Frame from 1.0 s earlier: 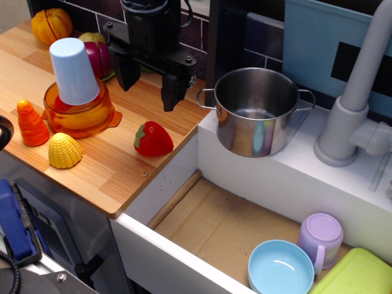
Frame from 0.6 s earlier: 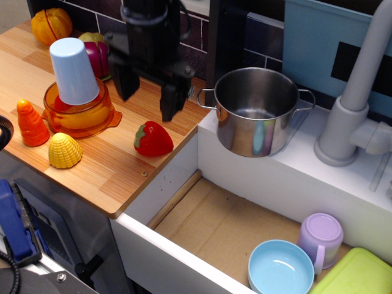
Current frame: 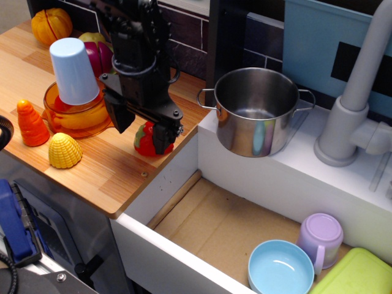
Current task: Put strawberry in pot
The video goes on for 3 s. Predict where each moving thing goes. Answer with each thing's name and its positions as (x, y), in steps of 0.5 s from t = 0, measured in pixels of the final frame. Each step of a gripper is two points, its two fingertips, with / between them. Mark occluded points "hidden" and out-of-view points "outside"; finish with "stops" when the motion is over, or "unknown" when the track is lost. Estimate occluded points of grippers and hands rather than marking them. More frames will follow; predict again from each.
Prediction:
red toy strawberry: (153, 140) (154, 138) (157, 127) (174, 118) (200, 111) (227, 104) (243, 100)
black robot gripper: (122, 132)/(160, 153) (130, 135)/(166, 155) (136, 128)/(171, 145) (152, 116)/(188, 134) (176, 102)/(214, 121) (200, 88)/(239, 109) (214, 80)/(255, 102)

